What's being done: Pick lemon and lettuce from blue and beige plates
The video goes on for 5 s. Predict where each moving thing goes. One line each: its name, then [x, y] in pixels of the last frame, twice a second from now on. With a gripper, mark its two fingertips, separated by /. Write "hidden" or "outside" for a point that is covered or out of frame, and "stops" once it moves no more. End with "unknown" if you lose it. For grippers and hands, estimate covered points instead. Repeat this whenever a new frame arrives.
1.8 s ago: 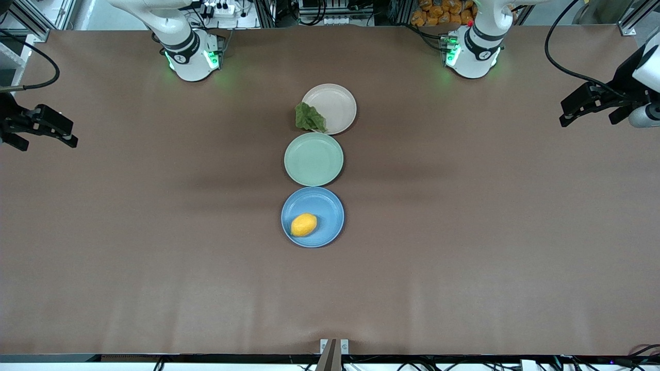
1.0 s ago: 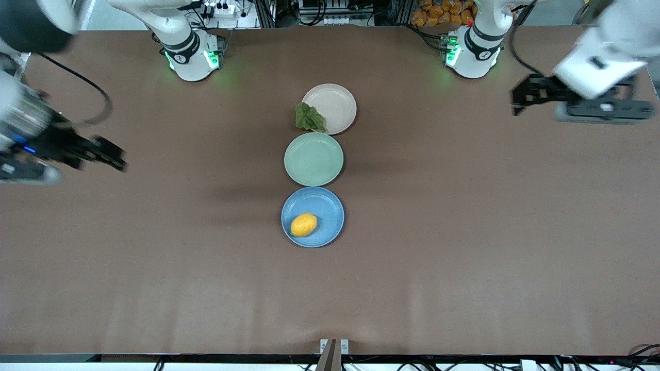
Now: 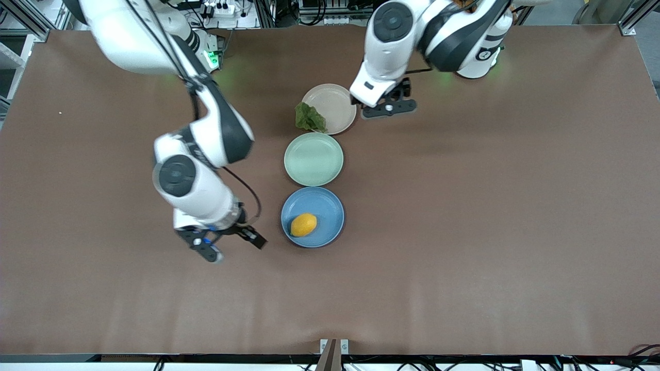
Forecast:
yellow lemon: [303, 225] [303, 225] [304, 225] [304, 225] [299, 224] [255, 217] [211, 210] [171, 200] [160, 194] [162, 190] [166, 189]
green lettuce leaf: [309, 117] [309, 117] [309, 117] [309, 117] [309, 117] [309, 117] [309, 117] [310, 118] [307, 117] [322, 119] [383, 141]
robot's left gripper: [362, 106]/[394, 101] [331, 110]/[358, 101] [311, 112]/[337, 103] [298, 110]/[322, 102] [289, 110]/[312, 102] [287, 109]/[308, 103] [289, 110]/[307, 105] [299, 112]/[300, 112] [298, 110]/[298, 110] [311, 106]/[311, 106] [371, 121]/[371, 121]
robot's right gripper: [235, 224]/[259, 243] [278, 218]/[297, 239] [290, 218]/[308, 237] [294, 217]/[310, 235] [297, 219]/[309, 233] [267, 216]/[282, 230] [203, 211]/[222, 221] [159, 201]/[179, 205] [150, 194]/[169, 193] [154, 193]/[172, 192] [157, 191]/[175, 189]

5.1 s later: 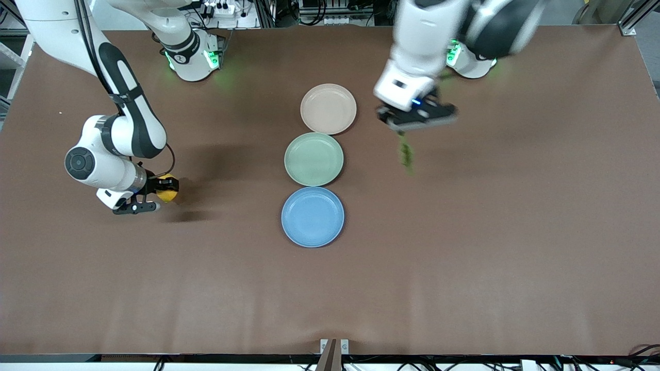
green lettuce leaf: [405, 150] [472, 182] [496, 193] [483, 203] [474, 204] [466, 205] stops
robot's left gripper: [398, 132]/[399, 132] [480, 163]/[480, 164] [504, 176]/[504, 176] [489, 189]/[490, 189] [488, 192]/[507, 196] [515, 162]/[554, 169] [549, 134]/[596, 139] [567, 118]/[616, 122] [563, 111]/[612, 116] [549, 107]/[597, 112] [555, 109]/[603, 111]
robot's right gripper: [158, 191]/[176, 189] [152, 191]/[178, 188] [127, 195]/[156, 191] [78, 196]/[114, 191] [55, 174]/[96, 167] [62, 164]/[103, 155] [60, 164]/[102, 155] [62, 165]/[104, 156] [61, 165]/[103, 156] [65, 164]/[107, 156] [53, 157]/[98, 149]

